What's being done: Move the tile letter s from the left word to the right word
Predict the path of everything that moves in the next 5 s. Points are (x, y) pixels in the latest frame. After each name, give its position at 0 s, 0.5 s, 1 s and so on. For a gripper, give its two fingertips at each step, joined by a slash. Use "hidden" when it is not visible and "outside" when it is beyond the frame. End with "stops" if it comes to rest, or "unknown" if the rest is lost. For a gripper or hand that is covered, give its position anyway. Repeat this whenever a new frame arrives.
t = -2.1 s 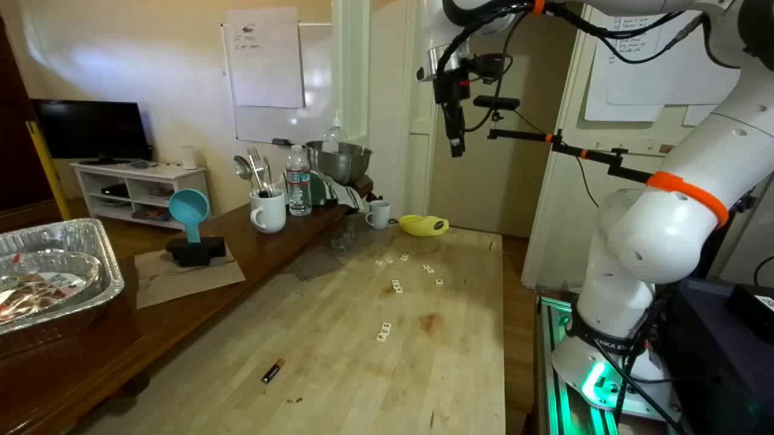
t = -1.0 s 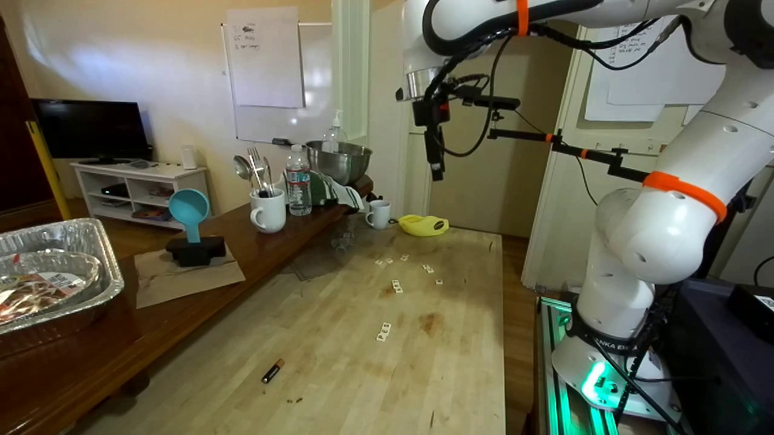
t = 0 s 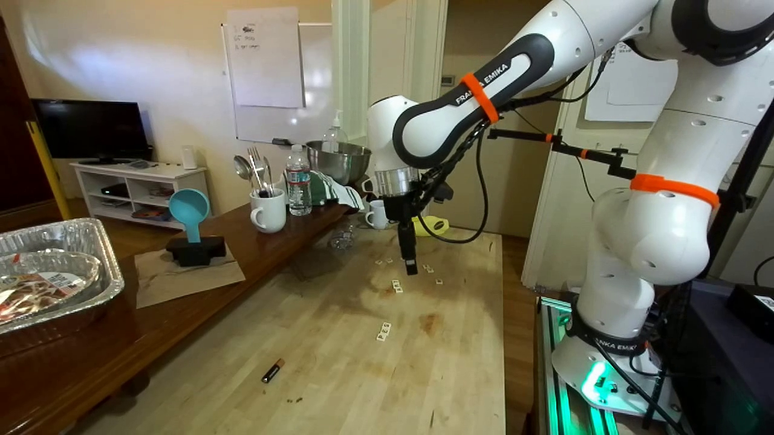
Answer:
cream letter S tile: (386, 326) (386, 326) (386, 326) (386, 326) (386, 326) (386, 326) (385, 325) (382, 315) (380, 300) (382, 289) (384, 283)
gripper: (412, 257)/(414, 273) (412, 259)/(413, 275) (402, 280)/(402, 298) (391, 304)/(392, 317) (385, 318)/(385, 319) (386, 322)/(386, 323) (385, 322)/(385, 322) (380, 313)/(380, 313) (380, 296)/(380, 296) (382, 284)/(382, 285) (383, 279)/(383, 279)

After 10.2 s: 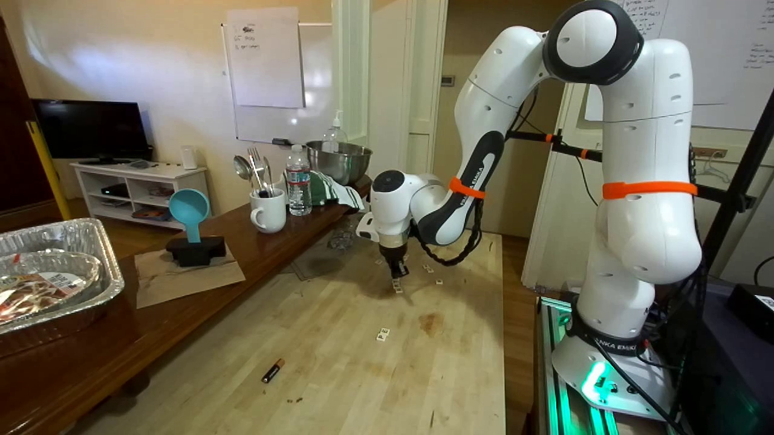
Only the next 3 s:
gripper: (395, 276)/(395, 276) (395, 276)/(395, 276) (393, 276)/(394, 276) (391, 274)/(392, 274) (389, 275)/(390, 275) (391, 272)/(392, 275) (394, 260)/(400, 274)

